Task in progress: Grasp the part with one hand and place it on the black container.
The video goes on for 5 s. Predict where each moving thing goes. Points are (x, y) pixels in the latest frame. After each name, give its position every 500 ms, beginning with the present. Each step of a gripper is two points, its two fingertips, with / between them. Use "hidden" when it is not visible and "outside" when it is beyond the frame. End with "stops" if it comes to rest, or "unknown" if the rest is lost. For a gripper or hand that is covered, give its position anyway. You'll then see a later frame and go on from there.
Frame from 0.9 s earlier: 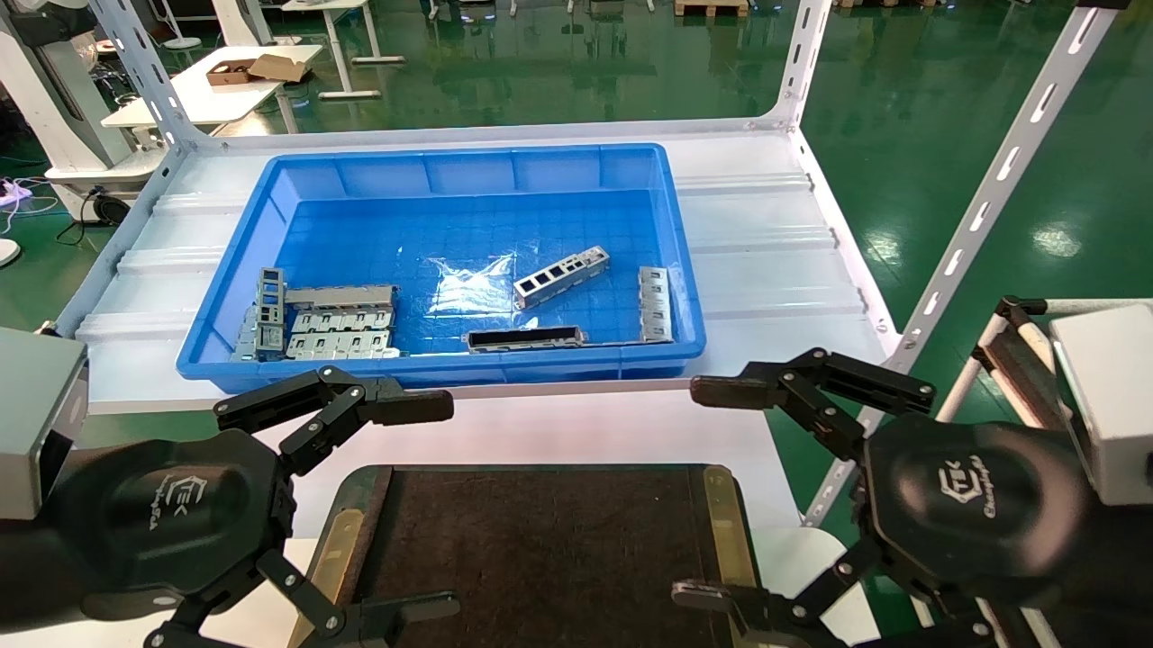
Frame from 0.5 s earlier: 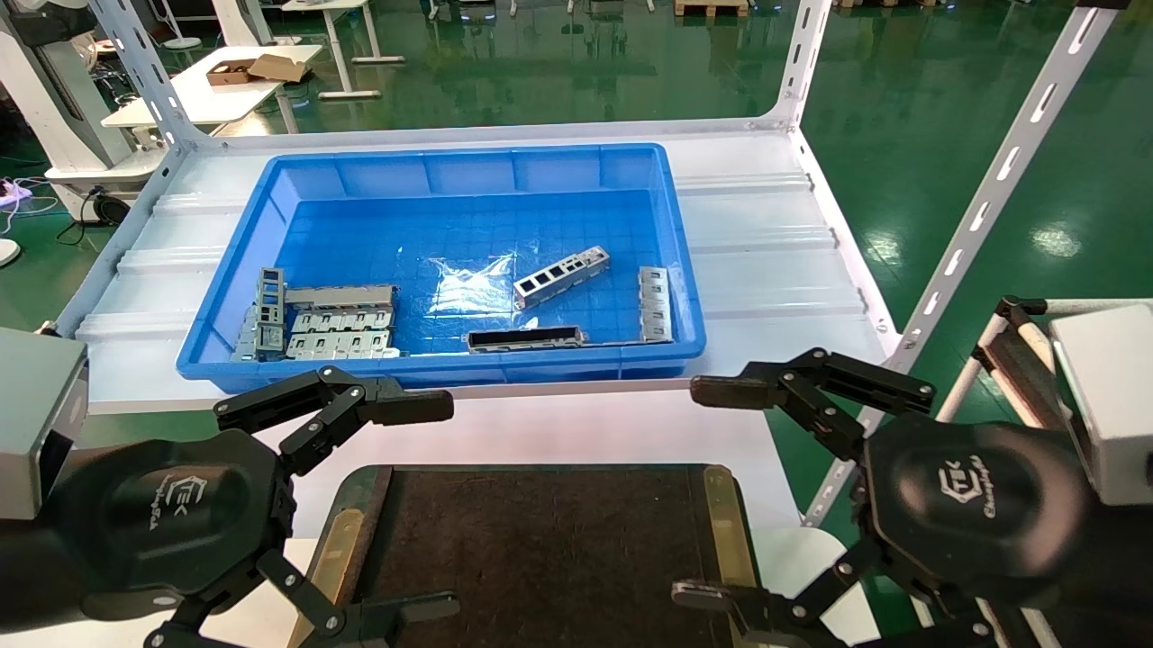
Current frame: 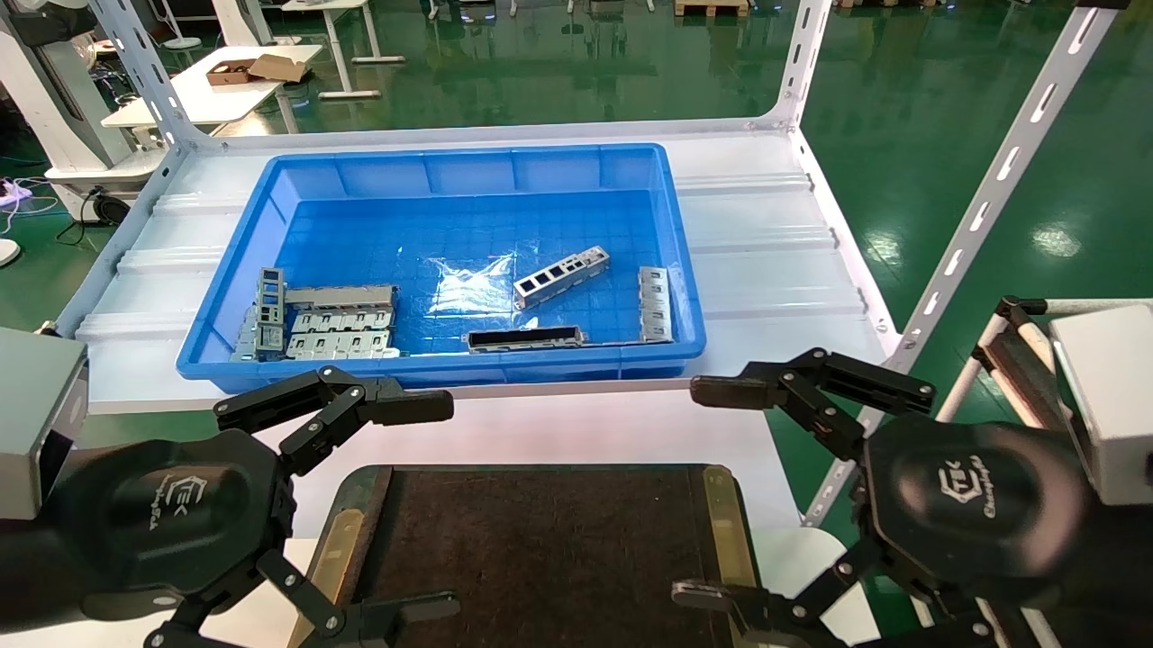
silver slotted metal part: (560, 277) (560, 277) (560, 277) (560, 277) (560, 277) (560, 277) (560, 277) (569, 280) (571, 281) (571, 250) (590, 203)
robot's left gripper: (439, 572)/(437, 417) (468, 482)/(451, 351) (536, 318)/(500, 230) (573, 253)/(532, 191) (583, 273)/(542, 219) (578, 305)/(539, 254) (571, 306)/(534, 263) (563, 301)/(537, 274) (557, 292)/(548, 282) (554, 265)/(552, 263) (571, 203)/(569, 201)
robot's right gripper: (750, 576)/(751, 417) (750, 575)/(751, 417) (750, 575)/(751, 417) (750, 575)/(751, 417) (750, 575)/(751, 417) (750, 575)/(751, 417) (744, 567)/(746, 422) (728, 536)/(731, 442) (719, 503)/(720, 469) (718, 489)/(718, 481) (718, 489)/(718, 481)

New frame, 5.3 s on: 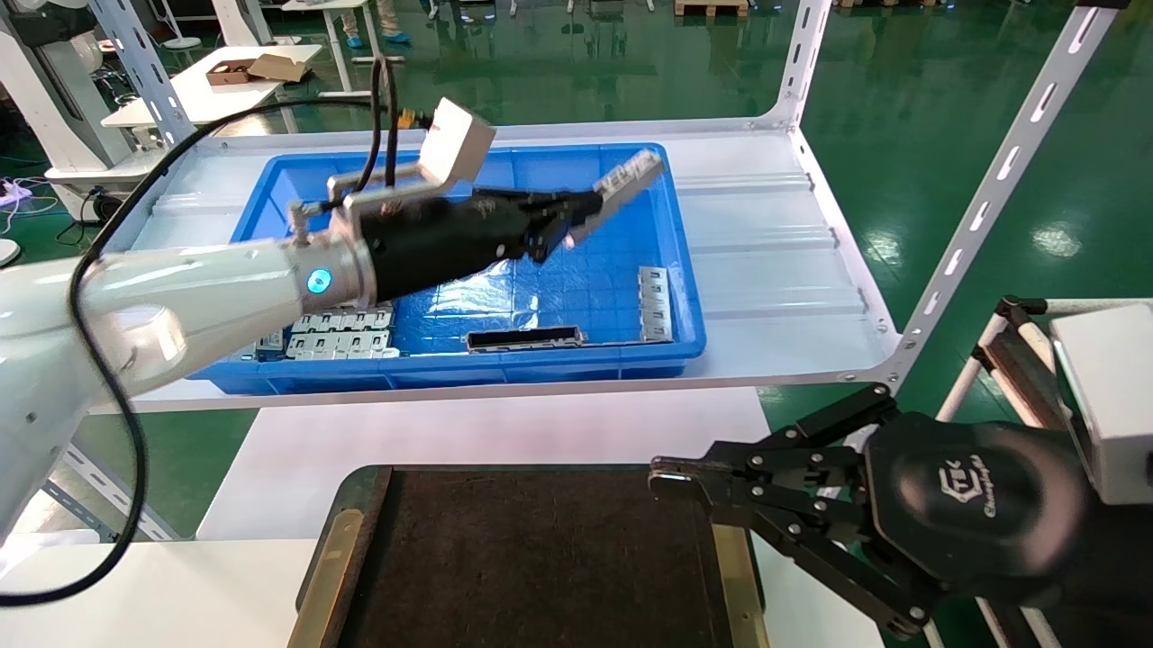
silver slotted metal part: (611, 198) (631, 301) (609, 383) (587, 465) (560, 525) (541, 533) (553, 539) (557, 542) stops
robot's left gripper: (586, 211)/(584, 209) (595, 300)/(593, 298) (592, 443)/(590, 439) (566, 531)/(563, 529) (548, 531)/(545, 530) (535, 532)/(532, 532) (554, 539)/(551, 539) (553, 546)/(550, 546) (556, 546)/(551, 546) (557, 528)/(538, 526) (525, 564)/(486, 540)
robot's right gripper: (718, 489)/(718, 481) (718, 489)/(718, 481) (718, 489)/(718, 481) (718, 489)/(718, 481) (718, 489)/(718, 481) (718, 489)/(718, 481) (718, 489)/(718, 481) (718, 489)/(718, 481) (718, 493)/(719, 478) (721, 516)/(724, 457) (736, 555)/(739, 430)

